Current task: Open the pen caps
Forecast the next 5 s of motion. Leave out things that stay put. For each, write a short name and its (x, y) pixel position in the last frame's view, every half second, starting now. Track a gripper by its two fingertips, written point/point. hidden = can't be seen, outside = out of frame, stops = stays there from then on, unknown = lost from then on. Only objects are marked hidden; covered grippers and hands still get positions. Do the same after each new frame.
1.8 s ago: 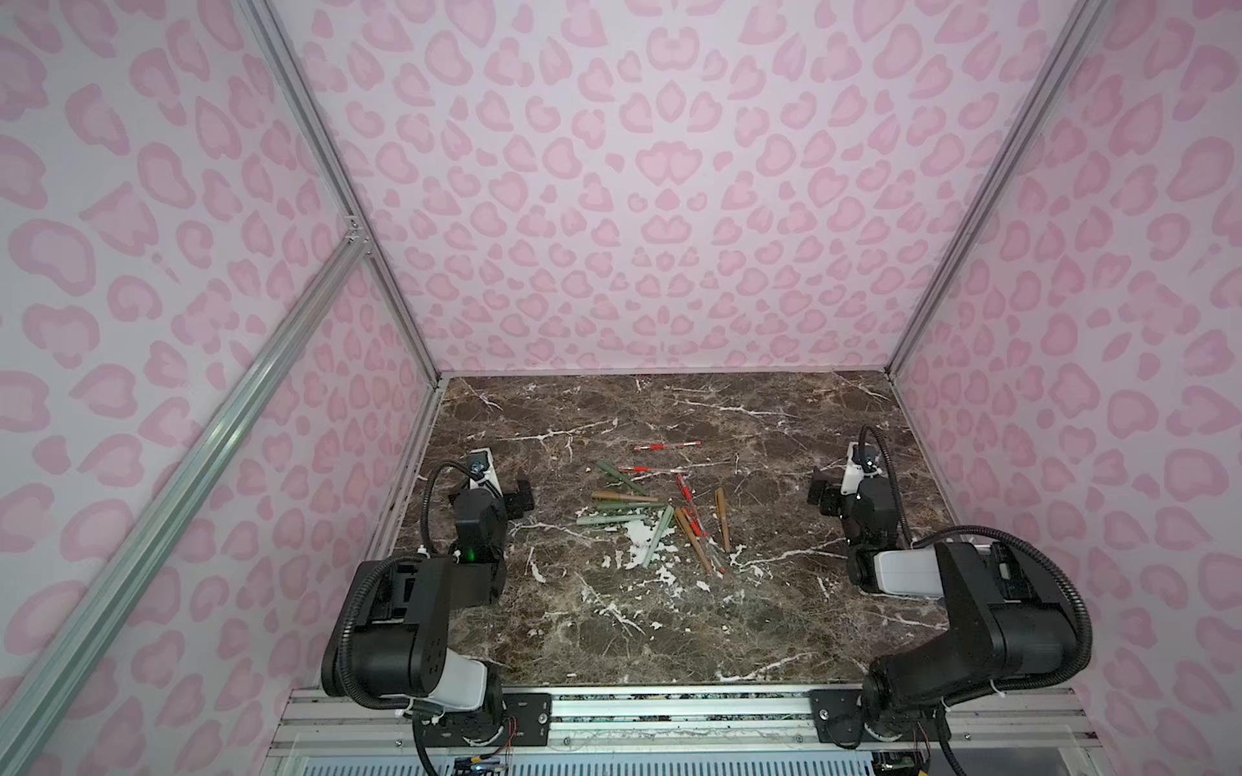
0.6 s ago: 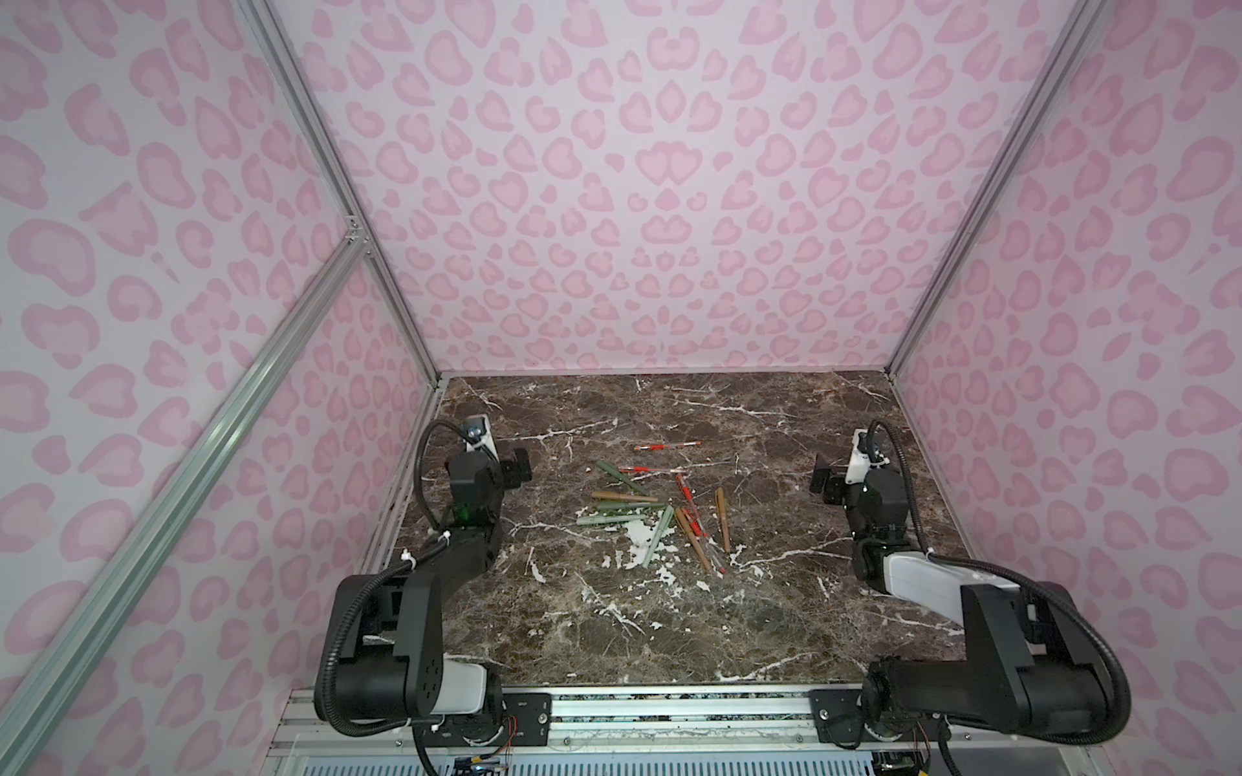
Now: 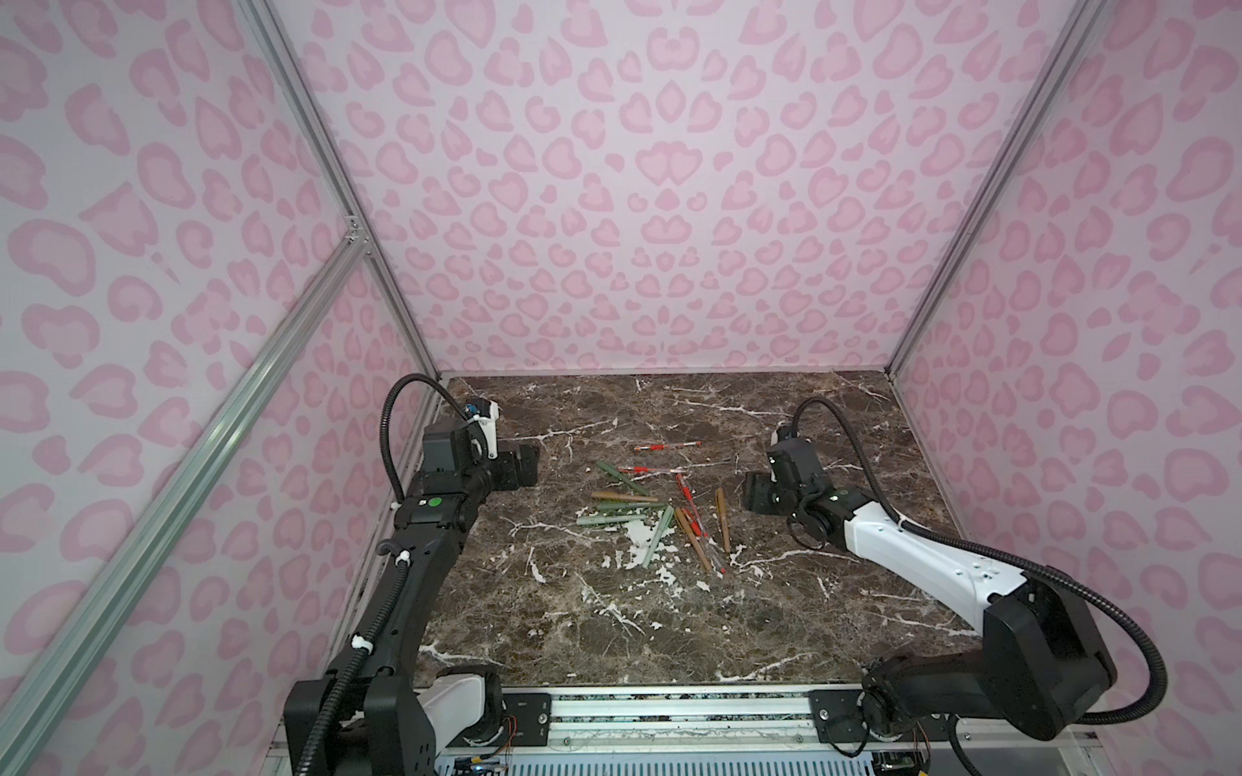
brown pen body: (724, 524) (724, 524) (724, 524) hidden (633, 458) (617, 471) (613, 470) (613, 480) (632, 500) hidden hidden
brown pen cap: (722, 499) (722, 499) hidden hidden (625, 427) (602, 440) (602, 439) (599, 446) (570, 433) hidden hidden
robot's left gripper: (490, 451)/(538, 449) (507, 466)/(551, 468) (518, 452)/(563, 456) (542, 443)/(579, 442) (591, 441)/(613, 440) (604, 438)/(612, 437) (606, 437)/(609, 437) (600, 440)/(603, 440) (561, 413)/(564, 412) (520, 440)/(524, 440) (497, 461)/(502, 460)
robot's right gripper: (745, 484)/(783, 488) (723, 519)/(747, 520) (718, 524)/(729, 524) (714, 500)/(717, 500) (630, 455)/(632, 455) (607, 462)/(608, 461) (596, 468)/(607, 465) (603, 474)/(605, 473) (625, 511)/(628, 510) (679, 473)/(683, 473) (747, 463)/(751, 464)

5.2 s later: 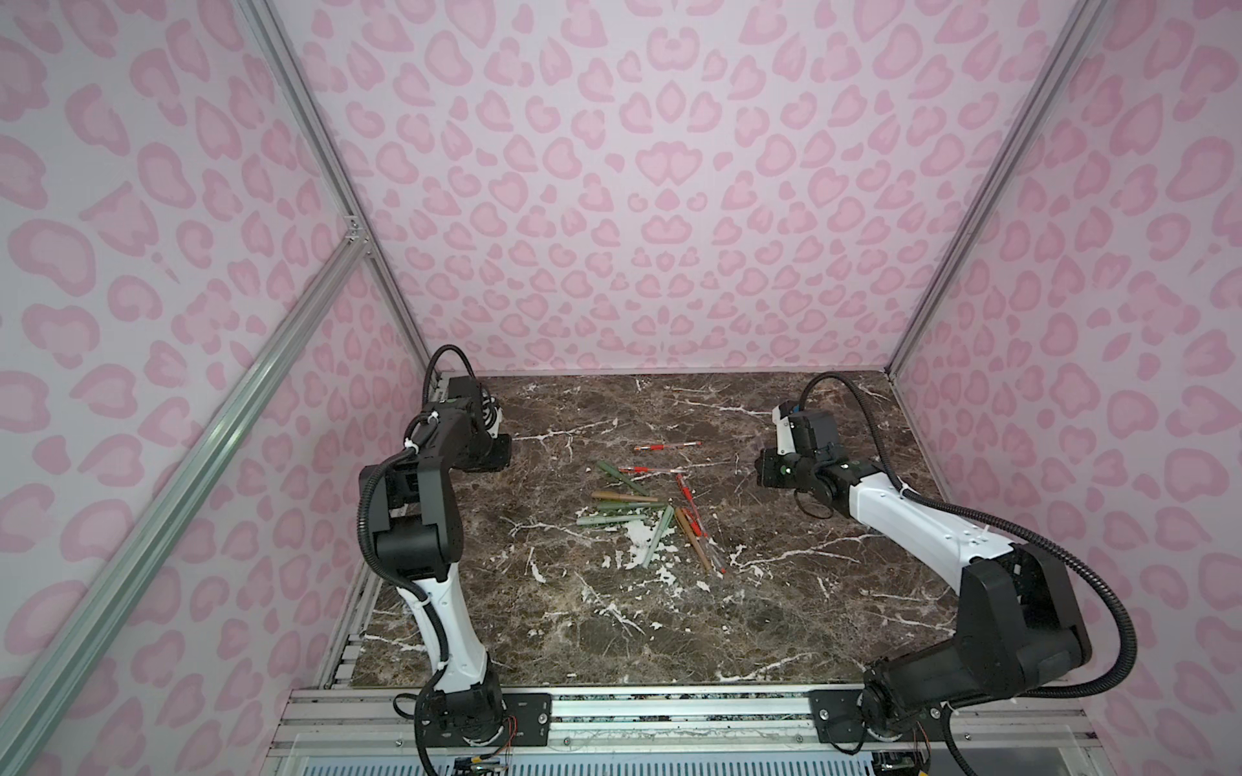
robot's left gripper: (497, 467)/(502, 466) (501, 474)/(505, 474) (489, 468)/(513, 467) (484, 472)/(529, 471) stops
robot's right gripper: (757, 464)/(761, 464) (763, 472)/(766, 473) (773, 468)/(777, 469) (799, 474)/(802, 474) (816, 470)/(820, 471) (818, 464)/(827, 464) (816, 463)/(831, 464) (799, 469)/(818, 469) (714, 515)/(732, 512) (688, 539)/(702, 535) (691, 545)/(700, 542)

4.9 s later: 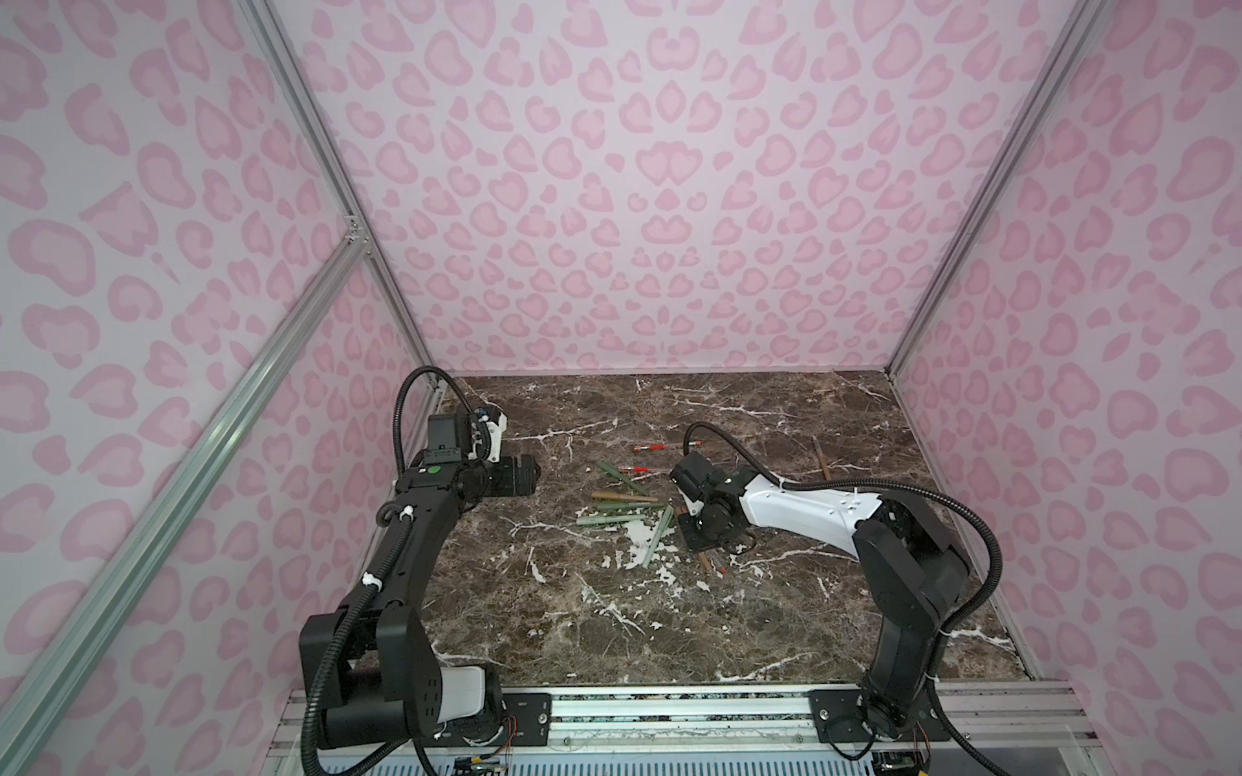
brown pen body: (697, 543) (692, 538) (688, 533) (651, 501) (616, 483) (602, 489) (598, 489) (595, 490) (604, 506) (636, 530) (674, 502)
brown pen cap: (683, 520) (680, 514) (676, 508) (640, 473) (606, 453) (590, 459) (588, 462) (586, 463) (571, 455) (535, 440) (522, 458)
robot's left gripper: (494, 473)/(539, 472) (494, 473)/(539, 472) (499, 472)/(543, 471) (537, 467)/(569, 461) (577, 462)/(594, 457) (585, 456)/(593, 452) (588, 454)/(590, 453) (587, 454)/(590, 453) (579, 456)/(582, 455) (531, 424)/(534, 423) (509, 453)/(513, 452)
robot's right gripper: (690, 544)/(700, 541) (693, 549)/(701, 547) (691, 547)/(695, 546) (651, 506)/(654, 505) (610, 485)/(613, 484) (594, 489)/(598, 488) (592, 490)/(595, 489) (587, 490)/(592, 488) (589, 494)/(592, 493) (619, 531)/(622, 530) (657, 494)/(660, 493)

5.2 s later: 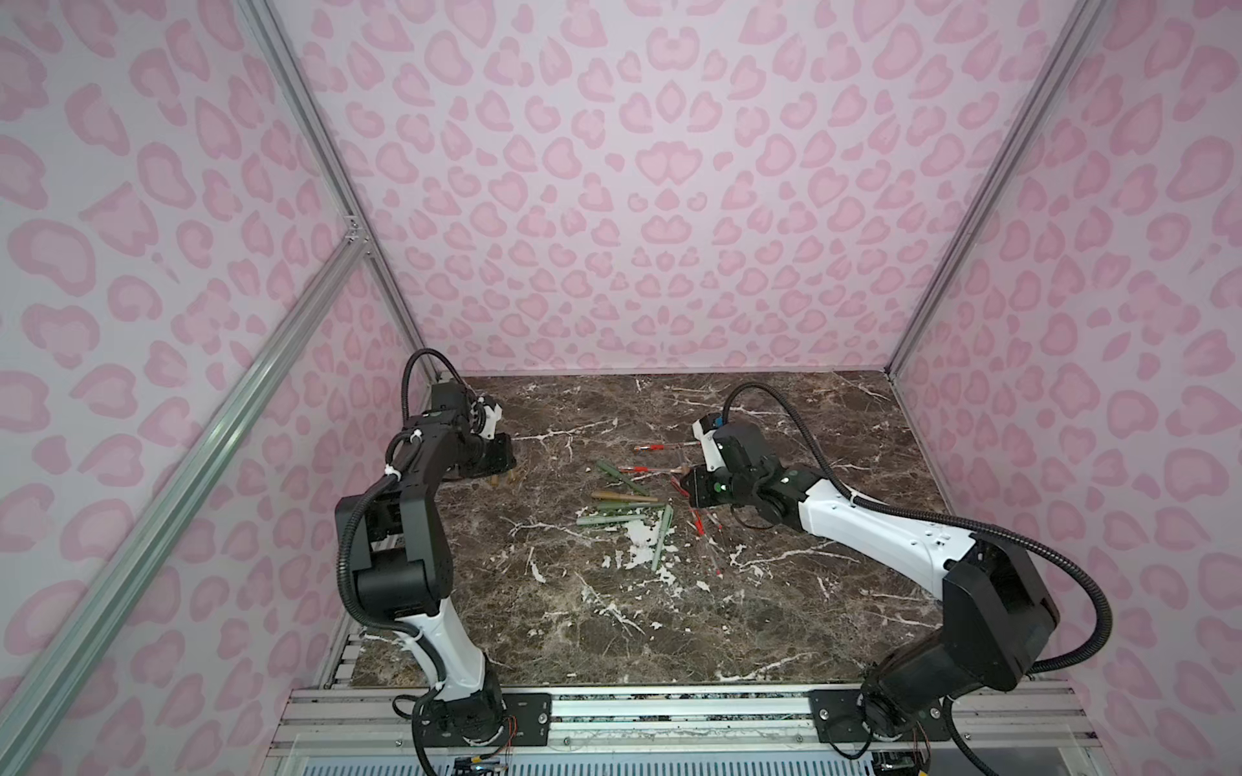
brown pen body: (689, 491) hidden hidden hidden hidden hidden hidden (803, 454) stops
robot's left gripper: (510, 464)/(515, 463) (513, 472)/(518, 471) (512, 474)/(517, 474) (506, 474)/(520, 473) (496, 463)/(525, 460) (491, 485)/(537, 481) stops
robot's right gripper: (681, 483)/(684, 483) (708, 480)/(712, 480) (712, 481)/(715, 481) (717, 482)/(720, 482) (739, 469)/(742, 469) (775, 460)/(778, 460) (802, 448)/(805, 448) (804, 456)/(807, 456) (800, 458)/(808, 458) (800, 445)/(814, 446) (713, 454)/(731, 446)

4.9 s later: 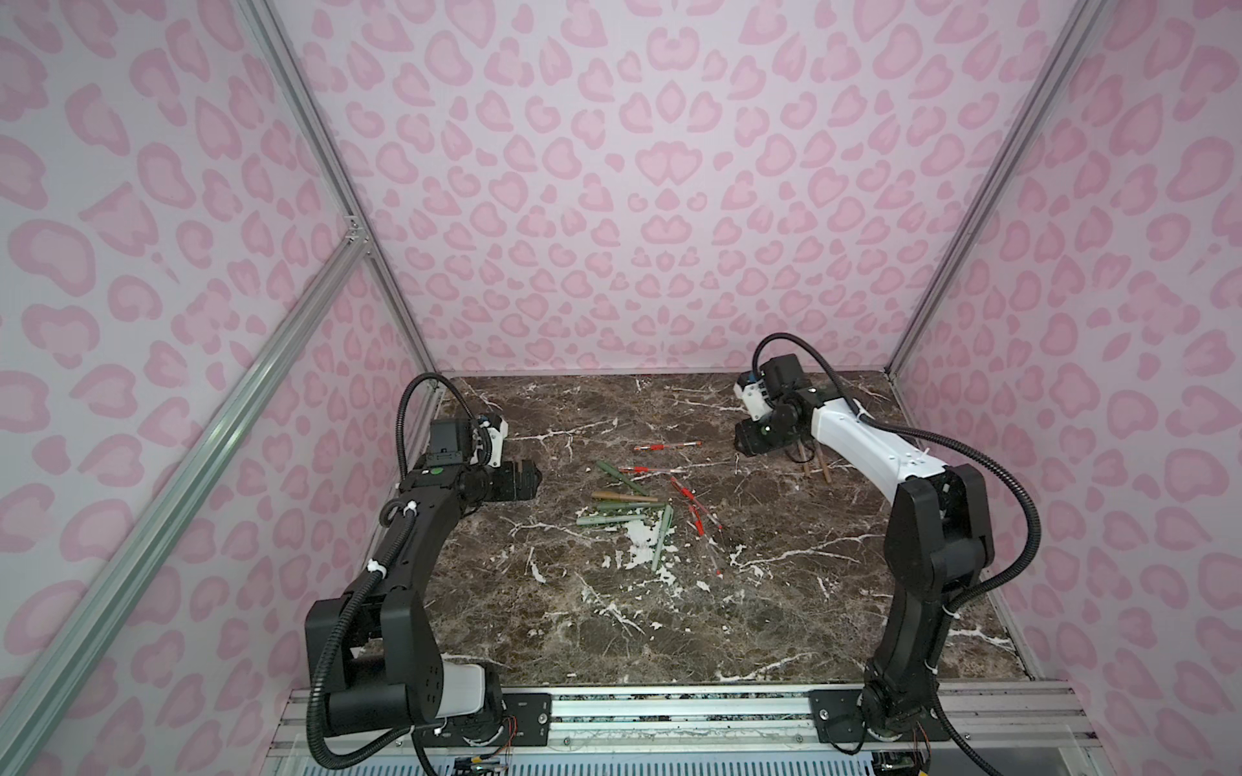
brown pen body: (629, 497) (629, 497) (629, 497) (629, 497) (629, 495) (629, 487) (625, 471) (603, 469) (580, 479) stops
brown pen cap: (603, 495) (603, 495) (603, 495) (603, 495) (606, 490) (608, 475) (603, 456) (590, 444) (569, 452) stops
robot's left gripper: (496, 479)/(540, 477) (496, 479)/(540, 477) (496, 478)/(540, 477) (496, 478)/(540, 476) (496, 478)/(540, 476) (496, 477)/(540, 476) (517, 469)/(556, 465) (544, 460)/(569, 450) (560, 453)/(574, 445) stops
robot's right gripper: (738, 446)/(758, 440) (641, 477)/(654, 465) (621, 496)/(630, 485) (622, 497)/(628, 491) (626, 498)/(632, 492) (628, 496)/(630, 493) (620, 474)/(622, 471) (598, 467)/(601, 466) (572, 474)/(575, 473) (564, 476)/(567, 475) (561, 483)/(565, 481)

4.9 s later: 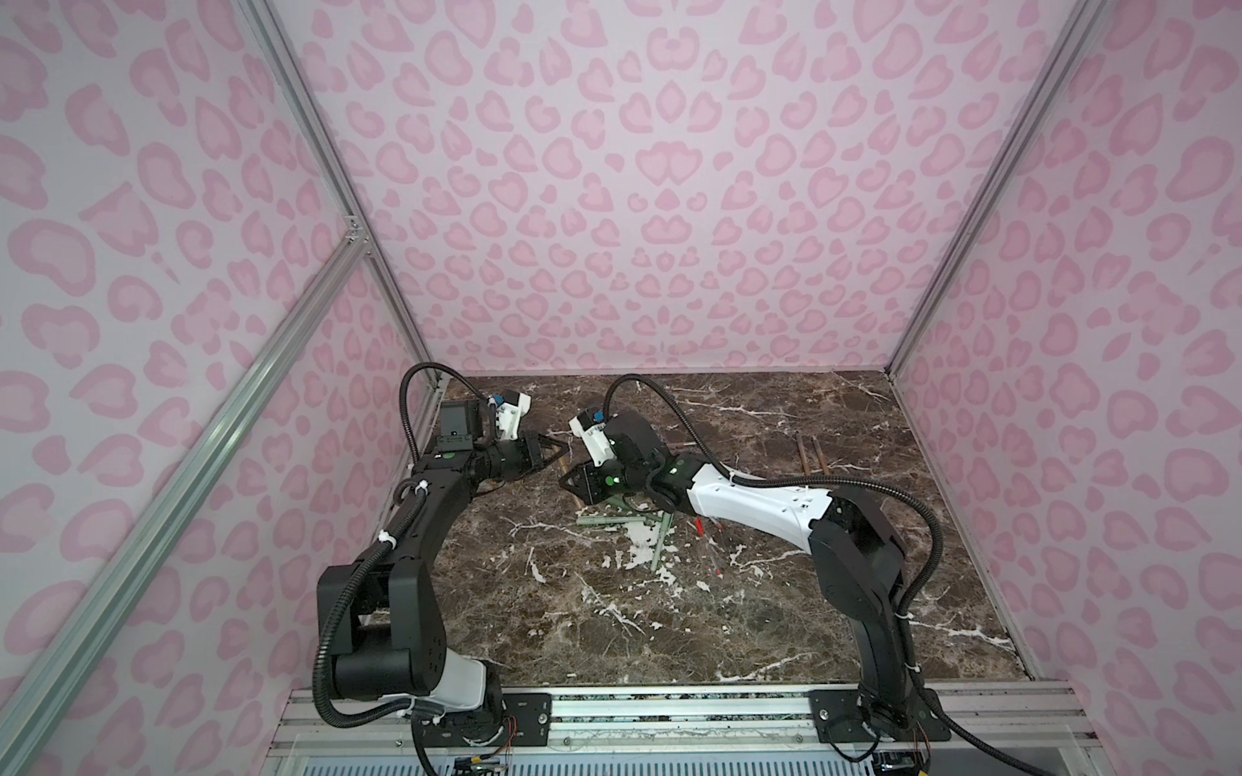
brown pen body: (572, 483) (576, 495) (616, 518) (661, 494) hidden hidden hidden hidden hidden hidden (784, 454)
brown pen cap: (565, 454) (565, 462) (552, 445) (546, 456) (544, 471) (545, 477) (545, 477) hidden hidden hidden hidden
robot's left gripper: (565, 450)/(569, 448) (564, 456)/(567, 454) (548, 428)/(552, 426) (542, 455)/(547, 454) (541, 468)/(547, 467) (538, 475)/(549, 474) (532, 472)/(551, 470) (515, 474)/(554, 471) (514, 482)/(558, 485) stops
robot's right gripper: (560, 482)/(566, 480) (567, 493)/(570, 492) (611, 528)/(613, 527) (651, 481)/(654, 480) (704, 462)/(707, 461) (718, 463)/(721, 463) (730, 461)/(733, 461) (755, 459)/(758, 459) (775, 452)/(778, 452) (784, 450)/(787, 450) (782, 454)/(790, 455)

